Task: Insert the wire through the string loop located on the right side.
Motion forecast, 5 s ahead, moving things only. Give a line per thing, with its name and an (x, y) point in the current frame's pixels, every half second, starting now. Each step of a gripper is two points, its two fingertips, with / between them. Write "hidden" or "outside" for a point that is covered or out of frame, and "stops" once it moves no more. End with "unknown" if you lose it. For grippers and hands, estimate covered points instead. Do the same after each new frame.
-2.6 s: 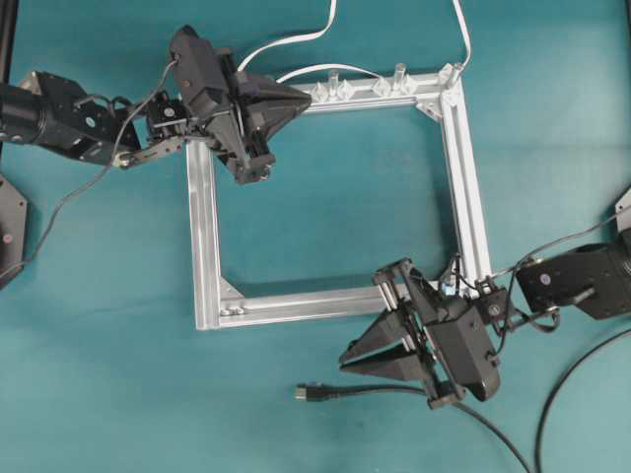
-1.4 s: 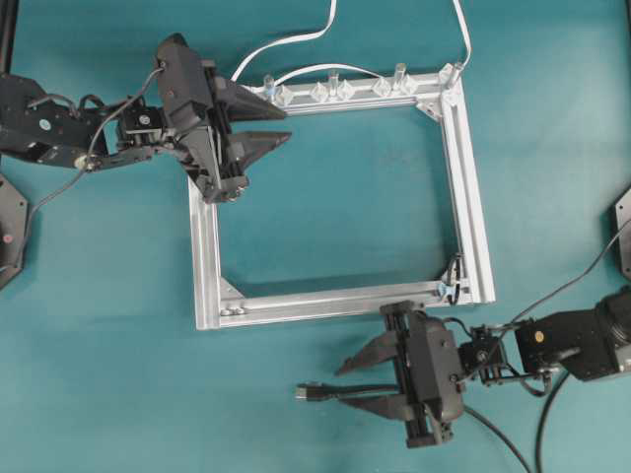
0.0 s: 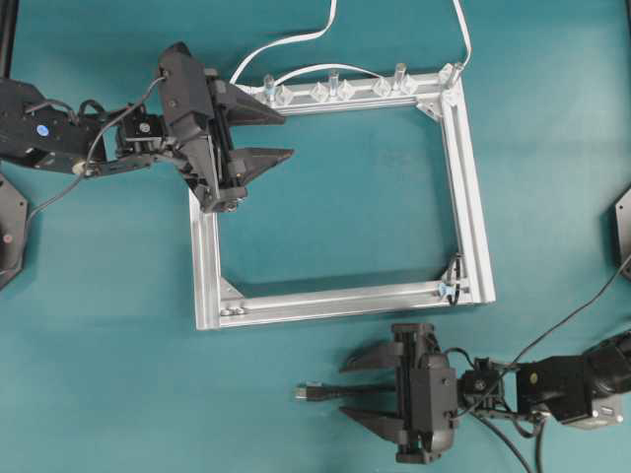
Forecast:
black USB cable: (476, 415) (476, 415) (476, 415) (481, 411) (490, 406) (503, 403) (528, 395) (552, 392) (556, 388) (559, 383) (568, 372)
robot's left gripper: (280, 114)/(292, 160) (280, 115)/(292, 161) (280, 114)/(292, 160) (280, 114)/(292, 160) (280, 114)/(292, 160) (279, 116)/(291, 162) (277, 118)/(289, 163) (276, 118)/(289, 164) (269, 119)/(281, 165) stops
robot's right gripper: (339, 419)/(340, 368) (329, 412)/(331, 363) (334, 407)/(334, 393) (341, 405)/(340, 391) (342, 396)/(341, 383) (356, 402)/(355, 388) (420, 401)/(417, 388) (477, 376)/(473, 363) (509, 359)/(505, 347) (513, 356)/(509, 344) (513, 323)/(509, 311)

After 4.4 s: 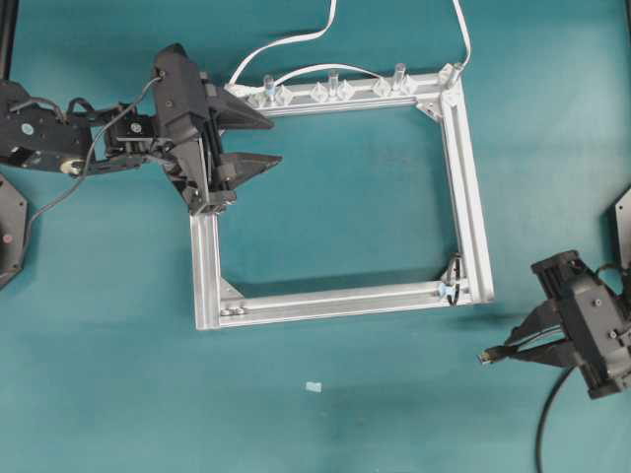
black USB cable: (557, 385) (566, 375) (576, 361) (580, 359) (580, 359) (581, 358) (587, 351) (585, 344) (579, 336) stops
robot's left gripper: (268, 119)/(280, 164) (268, 119)/(280, 165) (268, 119)/(280, 164) (269, 121)/(280, 167) (269, 121)/(281, 167) (269, 121)/(281, 167) (269, 121)/(281, 167) (270, 127)/(281, 173) (270, 140)/(279, 187) (280, 207)/(281, 256) (304, 246)/(300, 295)
robot's right gripper: (513, 357)/(508, 345) (512, 332)/(509, 319) (512, 293)/(510, 280) (513, 285)/(511, 273) (513, 285)/(510, 273) (510, 286)/(507, 273) (490, 288)/(488, 276) (462, 291)/(461, 279) (450, 293)/(448, 281) stops

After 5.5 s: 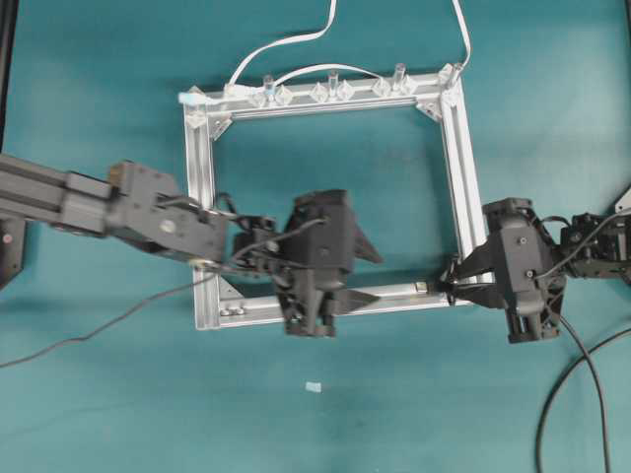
black USB cable: (576, 333) (576, 333) (576, 333) (574, 335) (576, 335) (576, 335) (576, 335) (574, 336) (555, 337) (526, 333) (498, 327)
robot's left gripper: (381, 257)/(379, 307) (436, 266)/(434, 316) (446, 273)/(444, 322) (441, 276)/(440, 324) (434, 288)/(434, 306) (435, 289)/(436, 306) (434, 289)/(435, 307) (433, 290)/(434, 308) (417, 293)/(418, 311) (350, 283)/(350, 301) (301, 277)/(301, 295)
robot's right gripper: (447, 291)/(446, 279) (447, 291)/(445, 278) (447, 291)/(445, 278) (445, 289)/(443, 276) (446, 288)/(445, 277) (446, 289)/(445, 277) (448, 291)/(447, 280) (452, 298)/(450, 270) (483, 294)/(479, 251) (494, 292)/(489, 249) (495, 292)/(490, 249)

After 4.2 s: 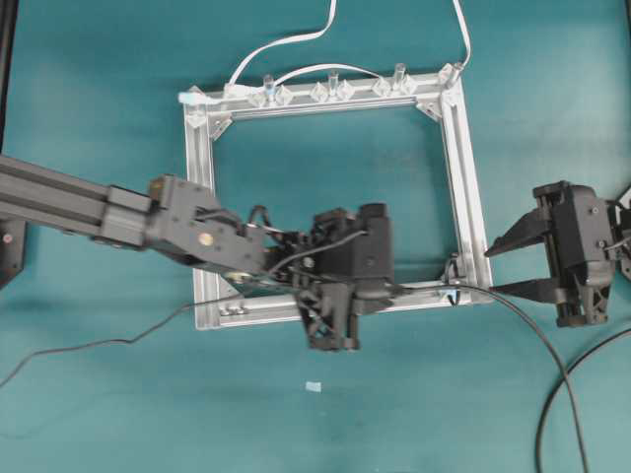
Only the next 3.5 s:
black USB cable: (542, 337) (514, 331) (487, 325) (467, 318) (460, 311) stops
robot's left gripper: (393, 289)/(393, 307) (326, 279)/(325, 297) (279, 273)/(279, 291) (214, 283)/(213, 302) (168, 307)/(167, 325) (163, 308)/(163, 326) (159, 289)/(158, 344) (163, 289)/(160, 343)

